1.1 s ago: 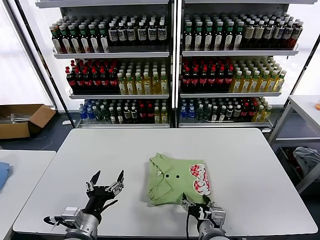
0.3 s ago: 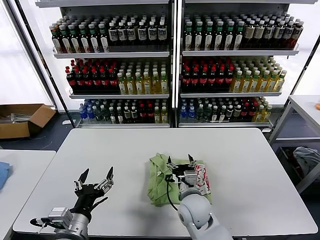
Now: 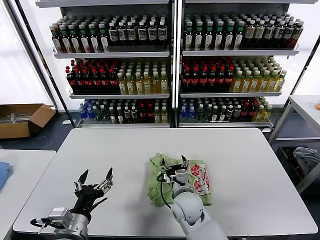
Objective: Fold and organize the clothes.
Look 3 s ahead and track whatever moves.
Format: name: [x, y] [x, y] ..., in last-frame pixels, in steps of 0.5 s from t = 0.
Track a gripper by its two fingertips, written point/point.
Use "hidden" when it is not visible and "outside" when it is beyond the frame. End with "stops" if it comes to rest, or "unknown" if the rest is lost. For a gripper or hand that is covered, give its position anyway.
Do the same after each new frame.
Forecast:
robot's left gripper: [89, 171]/[112, 169] [89, 171]/[112, 170] [84, 168]/[107, 166] [79, 162]/[103, 159] [81, 163]/[105, 161] [80, 163]/[105, 162] [79, 160]/[105, 160]
robot's right gripper: [182, 156]/[164, 158] [180, 162]/[163, 164] [185, 152]/[166, 154] [220, 154]/[199, 155] [234, 158]/[213, 158] [238, 158]/[217, 158] [241, 158]/[219, 157]

